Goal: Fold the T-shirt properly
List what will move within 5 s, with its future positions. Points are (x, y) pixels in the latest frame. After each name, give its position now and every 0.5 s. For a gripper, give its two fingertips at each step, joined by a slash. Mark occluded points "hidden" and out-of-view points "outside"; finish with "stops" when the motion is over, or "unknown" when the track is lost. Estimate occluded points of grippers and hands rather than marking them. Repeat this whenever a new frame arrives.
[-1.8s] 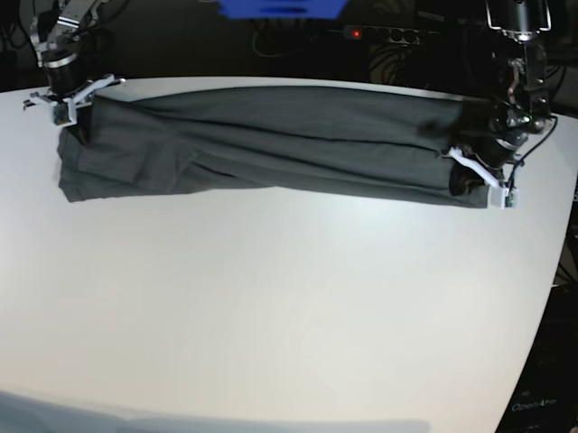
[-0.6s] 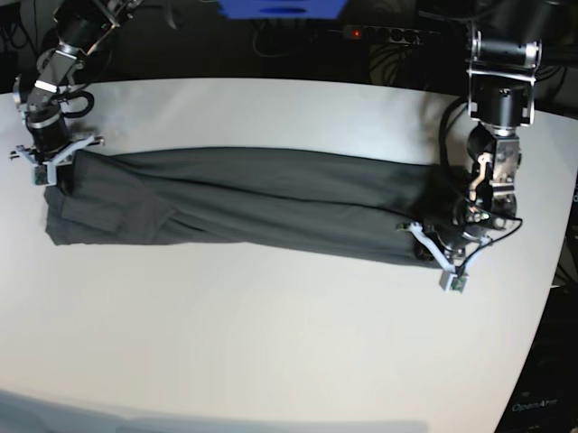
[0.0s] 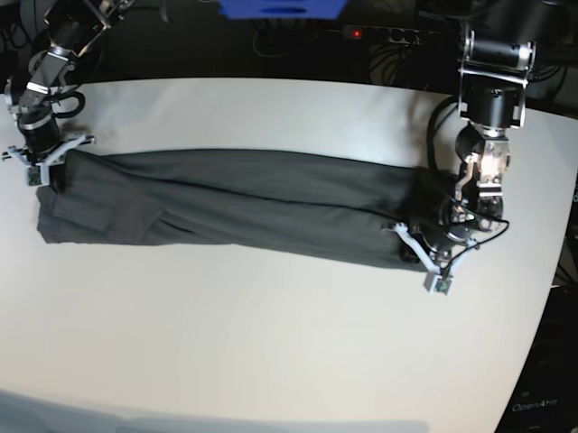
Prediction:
robot's left gripper: (403, 247)/(401, 246) (399, 233)/(397, 232) (422, 230)/(420, 230) (458, 264)/(455, 263) (484, 181)/(481, 179) (515, 183)/(491, 174) (503, 192)/(479, 185) (495, 204)/(472, 199) (463, 193)/(441, 187) (470, 182)/(449, 178) (452, 188)/(430, 184)

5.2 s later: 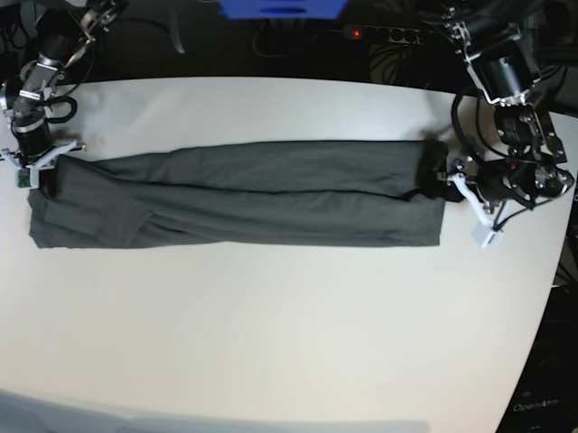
dark grey T-shirt: (238, 195) (238, 195) (238, 195) (230, 198) (213, 198) (196, 198) (185, 198) (181, 197) (179, 197) (175, 198) (170, 199)
robot's left gripper: (445, 188)/(423, 185) (433, 190)/(412, 187) (425, 183)/(423, 183) (406, 212)/(404, 212) (358, 214)/(356, 213) (307, 206)/(305, 204) (274, 198)/(272, 197) (250, 177)/(248, 176) (234, 202)/(232, 201) (212, 197)/(210, 196) (208, 206)/(206, 205)

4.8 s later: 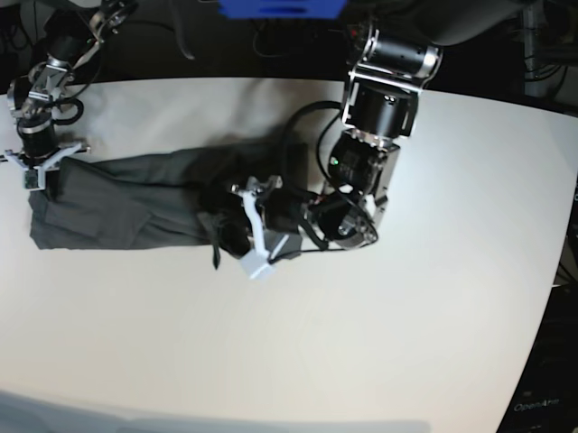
robot's left gripper: (209, 202)/(207, 201) (190, 210)/(189, 209) (184, 216)/(182, 215) (186, 218)/(179, 213) (189, 233)/(166, 218) (249, 223)/(225, 213) (251, 207)/(228, 201) (257, 206)/(256, 206) (265, 206)/(264, 206) (265, 205)/(264, 204) (266, 200)/(265, 200)
robot's right gripper: (67, 185)/(66, 185) (67, 185)/(66, 185) (67, 185)/(66, 185) (67, 185)/(66, 185) (67, 185)/(66, 185) (67, 185)/(66, 185) (67, 185)/(66, 185) (65, 181)/(64, 181) (59, 178)/(59, 178) (60, 183)/(59, 183) (44, 211)/(43, 211)

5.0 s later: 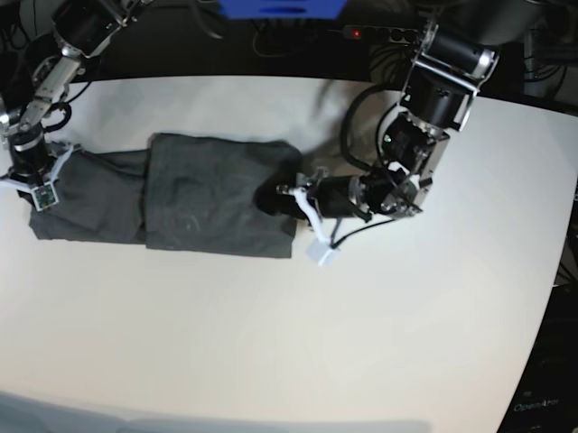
robot's left gripper: (266, 200)/(265, 200) (278, 188)/(277, 188) (280, 183)/(279, 183) (290, 191)/(289, 190) stops
robot's right gripper: (44, 211)/(43, 211) (49, 208)/(48, 208) (46, 207)/(46, 207) (28, 220)/(27, 220) (12, 220)/(12, 219) (7, 225)/outside (18, 218)/outside (31, 227)/outside (40, 222)/(8, 210) (38, 214)/(7, 203) (59, 202)/(30, 189)

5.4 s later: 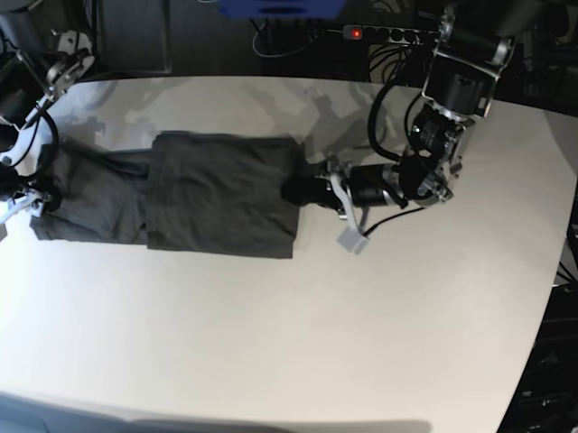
dark grey T-shirt: (168, 195) (168, 195) (168, 195) (169, 195) (169, 194) (169, 193) (169, 195) (176, 195) (192, 195) (205, 197) (218, 197)
robot's left gripper: (293, 191)/(292, 191) (293, 191)/(292, 191) (305, 197)/(304, 197) (305, 197)/(304, 197) (305, 197)/(304, 197) (305, 197)/(304, 197) (305, 197)/(304, 196) (305, 197)/(304, 197) (304, 197)/(304, 197) (309, 186)/(308, 186) (309, 186)/(308, 186)
robot's right gripper: (56, 206)/(28, 195) (55, 209)/(27, 198) (58, 211)/(32, 198) (60, 212)/(36, 200) (58, 204)/(56, 203) (51, 212)/(48, 212) (55, 215)/(51, 215) (72, 211)/(68, 212) (126, 214)/(122, 215) (159, 243)/(156, 245) (205, 242)/(201, 244)

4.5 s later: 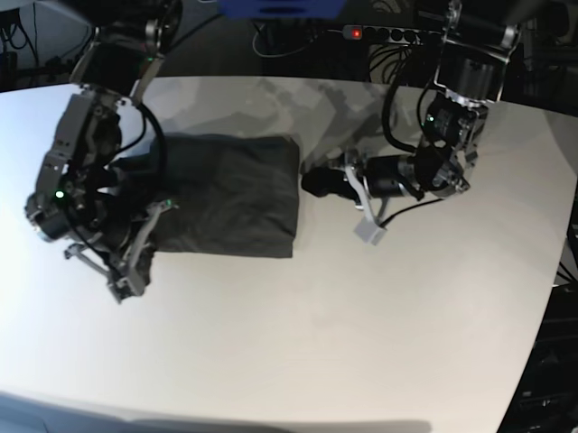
dark grey T-shirt: (204, 197) (217, 197) (224, 198) (232, 201) (242, 199) (247, 200) (248, 201) (246, 201) (243, 202) (248, 201) (255, 200)
robot's left gripper: (309, 186)/(308, 186) (309, 186)/(308, 186) (307, 188)/(306, 187) (300, 195)/(299, 194) (301, 195)/(300, 195) (302, 191)/(301, 191) (302, 188)/(302, 188) stops
robot's right gripper: (157, 244)/(153, 245) (203, 242)/(199, 243) (212, 230)/(208, 232) (250, 237)/(246, 239) (293, 211)/(290, 213) (308, 205)/(305, 207) (290, 213)/(288, 216) (308, 218)/(306, 221) (289, 222)/(286, 224) (303, 212)/(300, 215) (308, 205)/(292, 217)

